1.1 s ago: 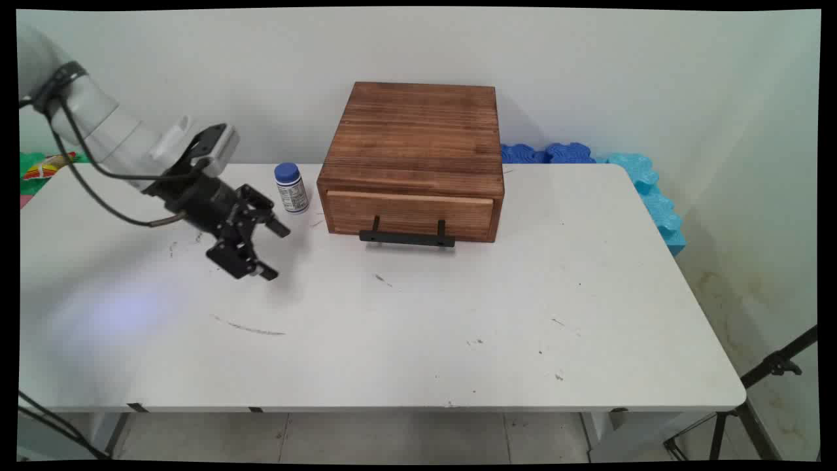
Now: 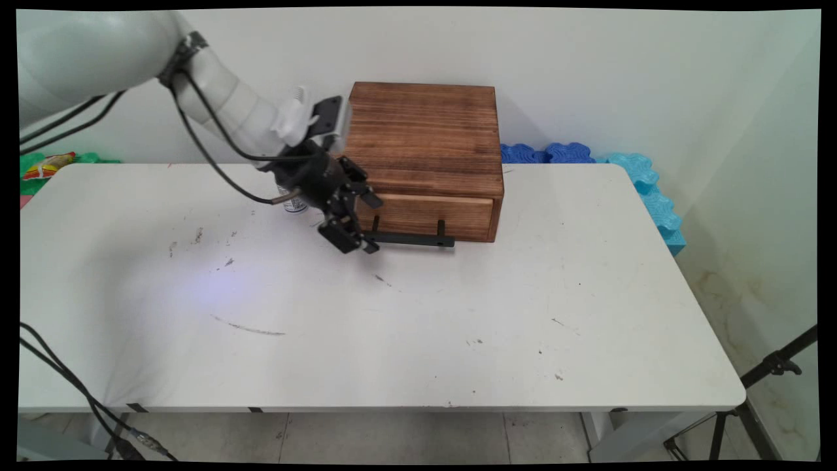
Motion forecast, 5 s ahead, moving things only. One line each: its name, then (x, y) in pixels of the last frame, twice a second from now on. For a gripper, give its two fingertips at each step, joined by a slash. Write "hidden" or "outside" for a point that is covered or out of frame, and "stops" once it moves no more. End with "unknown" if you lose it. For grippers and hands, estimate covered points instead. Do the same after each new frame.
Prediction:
wooden drawer with black handle: (416, 173) (416, 173) (416, 173) (416, 173) (416, 174) (416, 182) (414, 194) (413, 209) (412, 225) (411, 242) (410, 257)
blue rectangular packet: hidden hidden hidden hidden hidden hidden (427, 205) (426, 218) (424, 234) (423, 250) (421, 265)
orange snack wrapper: hidden hidden hidden hidden hidden hidden hidden (418, 194) (417, 207) (416, 221) (414, 234)
black robot gripper: (379, 204)/(375, 249) (400, 211)/(396, 256) (408, 221)/(403, 264) (407, 228)/(404, 272) (404, 238)/(403, 283) (401, 250)/(401, 297) (397, 267)/(398, 316) (393, 288)/(392, 338) (389, 309)/(385, 363) (384, 330)/(377, 388) (379, 350)/(370, 412)

